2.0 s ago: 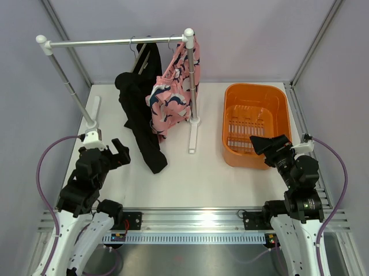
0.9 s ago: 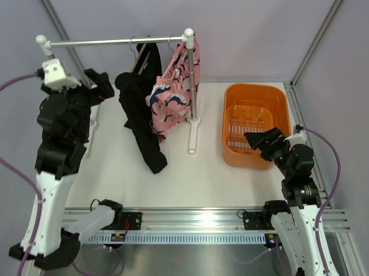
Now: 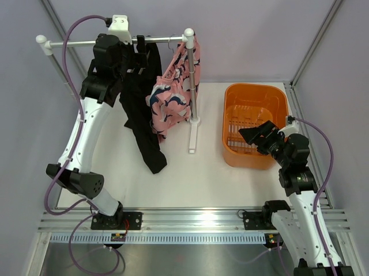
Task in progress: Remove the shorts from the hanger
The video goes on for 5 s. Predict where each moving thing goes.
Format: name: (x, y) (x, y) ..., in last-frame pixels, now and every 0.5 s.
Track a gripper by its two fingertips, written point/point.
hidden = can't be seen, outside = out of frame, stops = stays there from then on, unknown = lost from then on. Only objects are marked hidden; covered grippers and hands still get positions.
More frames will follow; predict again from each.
black shorts: (141, 101) (141, 101) (141, 101) (140, 99) (140, 99) (140, 99) (140, 98) (140, 100) (137, 113) (135, 147) (150, 179)
grey hanger: (137, 64) (137, 64) (137, 64) (137, 63) (137, 62) (137, 62) (138, 62) (135, 63) (130, 78) (128, 115) (157, 156)
pink patterned shorts: (174, 95) (174, 95) (174, 95) (174, 94) (174, 93) (174, 93) (174, 93) (174, 94) (174, 96) (174, 100) (178, 103)
robot's left gripper: (121, 50)/(144, 51) (130, 55)/(148, 57) (131, 57)/(148, 58) (134, 62)/(148, 63) (134, 55)/(141, 56) (131, 56)/(144, 57) (136, 60)/(145, 61) (138, 60)/(138, 60) (131, 66)/(131, 66) (123, 109)/(123, 109) (162, 157)/(163, 157)
robot's right gripper: (240, 130)/(251, 137) (240, 130)/(251, 138) (239, 131)/(250, 139) (239, 132)/(250, 139) (238, 132)/(250, 140) (238, 132)/(250, 140) (238, 133)/(249, 141) (238, 134)/(250, 141) (237, 135)/(250, 141) (231, 139)/(243, 143) (211, 147)/(224, 147)

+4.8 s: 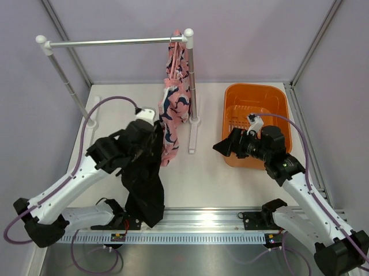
black shorts: (143, 174) (163, 189) (169, 190) (170, 189) (168, 189) (167, 190) (170, 189) (232, 147) (316, 95) (284, 98) (267, 96)
grey hanger: (148, 148) (177, 170) (187, 168) (190, 165) (178, 164) (175, 148) (159, 118) (146, 106) (148, 117) (148, 123) (148, 127)
pink patterned shorts: (175, 101) (184, 106) (186, 108) (186, 108) (187, 109) (187, 110) (187, 110) (187, 112) stops
robot's left gripper: (149, 143)/(149, 143) (181, 174)/(181, 175) (184, 164)/(184, 164) (192, 162)/(192, 162) (180, 163)/(181, 163) (168, 155)/(168, 155) (165, 117)/(166, 117) (138, 105)/(139, 105) (149, 117)/(149, 117) (147, 120)/(148, 120) (146, 125)/(146, 125)
robot's right gripper: (215, 146)/(227, 147) (208, 151)/(222, 149) (214, 152)/(227, 149) (206, 157)/(217, 155) (216, 141)/(216, 141) (207, 144)/(207, 144) (185, 156)/(185, 156) (259, 92)/(259, 92) outside outside (300, 36)/(300, 36)

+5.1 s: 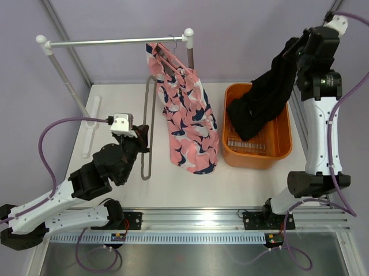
black shorts: (267, 95) (258, 116) (254, 117) stops
grey hanger: (148, 128) (146, 125) (141, 116) (141, 111) (135, 96) (132, 90) (128, 79) (121, 70) (118, 62) (116, 67) (114, 67)
robot's left gripper: (147, 125)/(147, 126) (145, 122)/(145, 122) (140, 109)/(140, 109) (141, 101)/(141, 101) (135, 88)/(135, 88) (133, 82)/(133, 82) (128, 74)/(128, 74) (118, 63)/(119, 63) (116, 56)/(117, 56) (116, 58)/(116, 58) (110, 65)/(116, 63)
robot's right gripper: (291, 46)/(291, 46) (260, 93)/(272, 100) (261, 103)/(277, 111) (257, 112)/(273, 119) (255, 116)/(271, 122) (251, 120)/(267, 125) (250, 119)/(265, 124) (248, 119)/(263, 123) stops

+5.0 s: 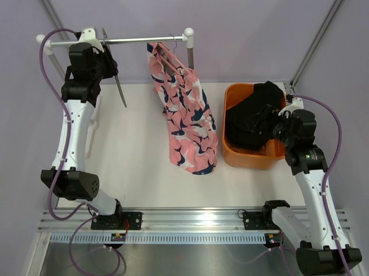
pink patterned shorts: (187, 114) (187, 114) (187, 114) (187, 114) (187, 114) (187, 114) (185, 113) (178, 116) (166, 133) (155, 151) (154, 166)
pink hanger: (174, 62) (174, 62) (174, 62) (174, 62) (174, 62) (174, 62) (173, 61) (171, 66) (166, 94) (161, 122) (162, 147)
robot's left gripper: (109, 65)/(115, 63) (89, 68)/(103, 64) (138, 66)/(153, 66) (174, 65)/(190, 63) (162, 54)/(176, 49) (167, 56)/(181, 52) (171, 56)/(177, 55) (168, 56)/(168, 55) (150, 77)/(151, 77) (159, 103)/(159, 103) (165, 138)/(165, 138)
robot's right gripper: (245, 120)/(260, 124) (246, 120)/(260, 124) (246, 123)/(260, 127) (247, 129)/(262, 133) (247, 130)/(262, 134) (247, 131)/(262, 135) (246, 132)/(262, 136) (246, 132)/(261, 137) (245, 132)/(260, 137) (225, 135)/(240, 136) (192, 137)/(208, 135)

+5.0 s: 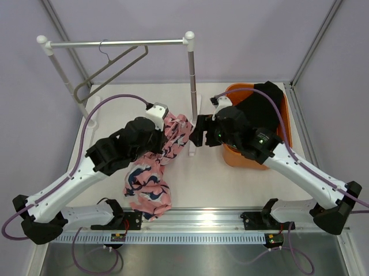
grey hanger: (111, 72) (112, 70) (112, 69) (112, 71) (112, 73) (112, 71) (113, 69) (118, 65) (120, 64) (116, 65) (117, 67)
pink patterned shorts: (155, 167) (156, 168) (156, 166) (154, 166) (152, 169) (156, 167) (150, 165) (146, 164) (146, 168) (154, 191) (191, 162)
pink hanger: (163, 148) (165, 151) (161, 153) (154, 159) (157, 146) (155, 118) (145, 90) (154, 83) (139, 76) (130, 69) (128, 89)
white and silver clothes rack: (130, 85) (130, 85) (130, 85) (130, 85) (130, 85) (130, 85) (132, 81) (134, 79) stops
robot's left gripper: (166, 138)/(166, 138) (170, 141)/(170, 142) (165, 146)/(165, 146) (157, 153)/(157, 153) (158, 140)/(158, 140) (155, 111)/(155, 111) (143, 81)/(143, 81) (155, 75)/(155, 75) (134, 70)/(135, 70) (127, 65)/(127, 65) (127, 80)/(127, 80)
robot's right gripper: (190, 137)/(206, 135) (179, 135)/(195, 134) (188, 128)/(188, 128) (193, 124)/(193, 124) (182, 141)/(182, 141) (178, 155)/(178, 155) (180, 160)/(180, 160) (181, 160)/(181, 160) (171, 178)/(171, 178) (171, 196)/(171, 196) (228, 105)/(228, 105)

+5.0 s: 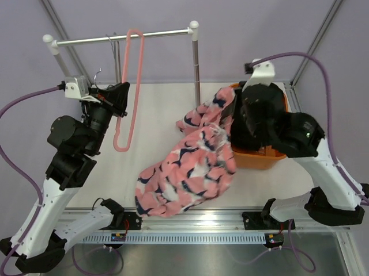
pink patterned shorts: (193, 159) (260, 109) (266, 103) (256, 108) (251, 120) stops
pink hanger: (128, 90) (137, 115) (138, 127) (137, 135) (136, 139) (137, 139) (138, 135) (143, 106) (154, 76) (150, 60) (149, 59)
robot's left gripper: (128, 82)/(128, 82) (142, 108)/(142, 108) (137, 119)/(138, 119) (141, 127)/(141, 127) (141, 129)/(142, 129) (142, 129)/(142, 129) (144, 124)/(144, 125) (147, 95)/(147, 95) (162, 60)/(162, 60) (153, 47)/(153, 47) (153, 49)/(153, 49)
robot's right gripper: (234, 98)/(234, 98) outside outside outside (261, 104)/(261, 104) (241, 125)/(241, 126) (244, 108)/(254, 116) (250, 105)/(263, 112) (250, 115)/(264, 121) (251, 119)/(265, 123) (250, 121)/(265, 125)

